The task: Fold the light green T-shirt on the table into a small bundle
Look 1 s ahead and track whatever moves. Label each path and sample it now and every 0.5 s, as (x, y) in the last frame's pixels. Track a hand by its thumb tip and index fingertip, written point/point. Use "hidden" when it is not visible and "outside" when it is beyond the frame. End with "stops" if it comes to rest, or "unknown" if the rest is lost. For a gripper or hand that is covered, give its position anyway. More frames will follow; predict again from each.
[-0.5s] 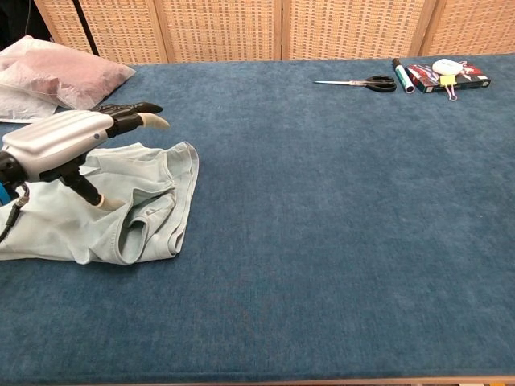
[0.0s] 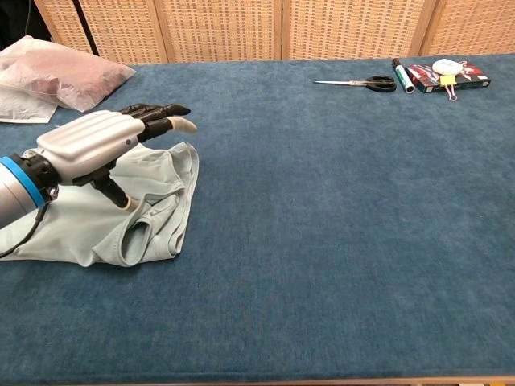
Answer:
five-fingered robot hand: (146, 207)/(196, 129) (150, 211)/(200, 138) (135, 175)/(178, 84)

